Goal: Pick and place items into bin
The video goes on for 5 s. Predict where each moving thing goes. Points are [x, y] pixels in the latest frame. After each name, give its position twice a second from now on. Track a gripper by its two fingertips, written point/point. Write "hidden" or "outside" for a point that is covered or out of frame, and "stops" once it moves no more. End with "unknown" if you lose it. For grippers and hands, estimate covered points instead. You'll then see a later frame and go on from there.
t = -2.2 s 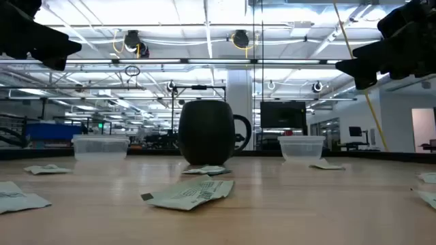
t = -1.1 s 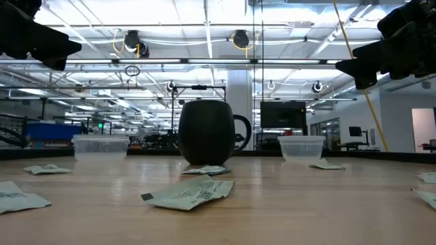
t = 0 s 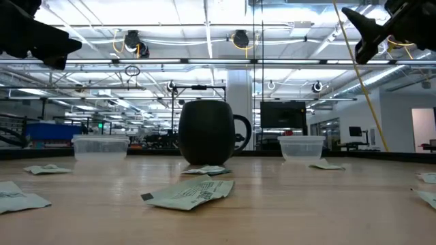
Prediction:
pale green tea packet: [431, 178] [431, 178] [431, 178] [431, 178] [432, 178] [428, 176] [393, 156] [323, 107] [301, 109] [295, 136] [293, 149]
robot's left gripper: [80, 43]/[69, 35] [86, 6]/outside [93, 19]/[84, 6] [95, 19]/[86, 4] [95, 20]/[86, 6] [95, 20]/[87, 6] [95, 20]/[87, 6] [95, 20]/[87, 6] [95, 18]/[87, 3] [95, 18]/[87, 3] [96, 23]/[88, 8]
robot's right gripper: outside/[342, 21] [358, 7]/[339, 33] outside/[398, 59] outside/[419, 137] outside/[431, 170] outside [391, 145]/[390, 145] [312, 90]/[312, 90] [299, 100]/[299, 100] [295, 116]/[298, 116] [276, 98]/[280, 101]

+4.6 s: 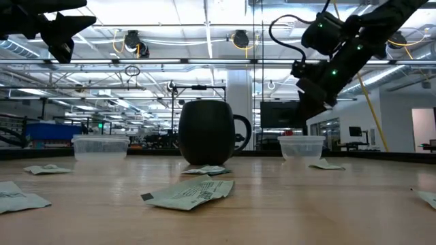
pale green tea packet: [48, 169] [48, 169] [48, 169] [48, 169] [48, 169] [53, 169] [58, 169] [91, 130] [105, 134] [106, 154] [106, 154]
robot's left gripper: [95, 18]/[87, 3] [97, 24]/[88, 10] [102, 31]/[97, 19] [110, 48]/[104, 34] [89, 105]/[81, 97] [64, 169]/[53, 172] [63, 183]/[57, 188] [105, 126]/[105, 126] [105, 99]/[107, 99] [107, 104]/[112, 104] [143, 69]/[146, 59]
robot's right gripper: [296, 118]/[300, 118] [269, 84]/[272, 88] [263, 15]/[261, 25] outside/[262, 5] outside outside outside outside outside outside [317, 6]/[300, 20]

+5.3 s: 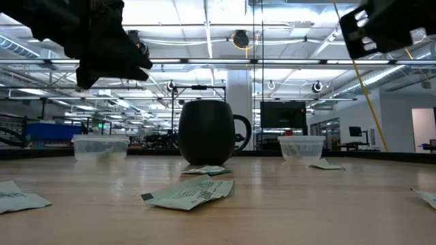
pale green tea packet: [433, 199] [433, 199] [427, 198] [413, 195] [408, 193] [405, 192] [359, 165] [307, 82] [297, 88] [299, 120] [304, 142]
robot's right gripper: [400, 8]/[360, 28] outside/[381, 137] outside/[399, 176] [400, 139]/[365, 136] outside/[387, 150] [423, 198]/[375, 186] [357, 150]/[344, 147] [307, 73]/[306, 72] [297, 84]/[299, 83] [298, 113]/[299, 113] [303, 137]/[306, 136]

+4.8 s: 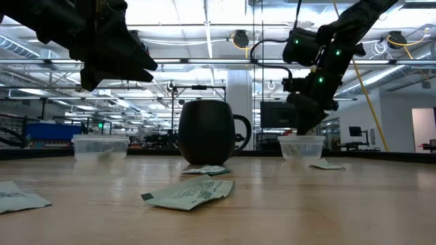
pale green tea packet: [303, 138] [304, 148] [305, 152] stops
pale green tea packet: [326, 165] [326, 165] [326, 165] [326, 165] [313, 164] [302, 163] [309, 163] [309, 163] [299, 162] [294, 152] [294, 105]
robot's right gripper: [304, 130]/[305, 130] [296, 125]/[302, 125] [309, 111]/[306, 114] [327, 138]/[322, 137] [325, 166]/[321, 161] [317, 161]/[317, 161] [307, 136]/[307, 136] [311, 141]/[304, 140] [315, 168]/[309, 162] [305, 157]/[304, 156] [298, 102]/[299, 101]

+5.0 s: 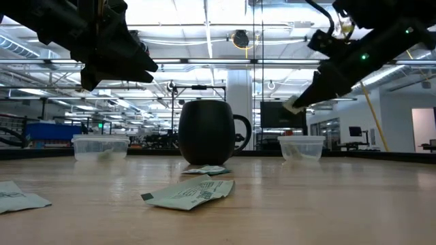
pale green tea packet: [294, 105] [305, 132] [304, 150] stops
pale green tea packet: [206, 170] [206, 170] [206, 170] [206, 170] [211, 169] [215, 169] [203, 163] [146, 100] [117, 127] [91, 150] [91, 150]
robot's left gripper: [154, 79]/[158, 70] [155, 78]/[159, 69] [158, 65]/[158, 54] [188, 109]/[189, 100] [205, 158]/[209, 159] [204, 188]/[210, 193] [202, 166]/[203, 166] [144, 103]/[145, 102] [105, 100]/[109, 101] [93, 110]/[105, 114] [126, 100]/[139, 97]
robot's right gripper: [298, 102]/[299, 101] [306, 117]/[309, 116] [282, 97]/[284, 101] [270, 52]/[270, 61] [271, 50]/[270, 58] [272, 49]/[271, 57] [272, 50]/[271, 58] [272, 51]/[271, 59] [272, 51]/[272, 59] [273, 53]/[272, 61] [290, 36]/[278, 48]

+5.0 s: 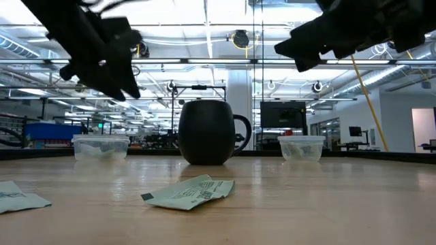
pale green tea packet: [189, 193] [189, 193] [189, 193] [191, 194] [201, 199] [206, 202] [207, 202] [205, 193] [192, 191] [200, 141] [244, 89]
robot's left gripper: [126, 100]/[139, 97] [139, 71]/[150, 61] stops
robot's right gripper: [290, 36]/[278, 48] [284, 33]/[257, 43] [251, 146]/[225, 138] [243, 167]/[221, 154] [243, 178]/[230, 173] [233, 171]/[230, 170] [224, 98]/[209, 104] [233, 159]/[195, 156] [226, 193]/[209, 185] [216, 138]/[210, 137] [246, 55]/[244, 53]

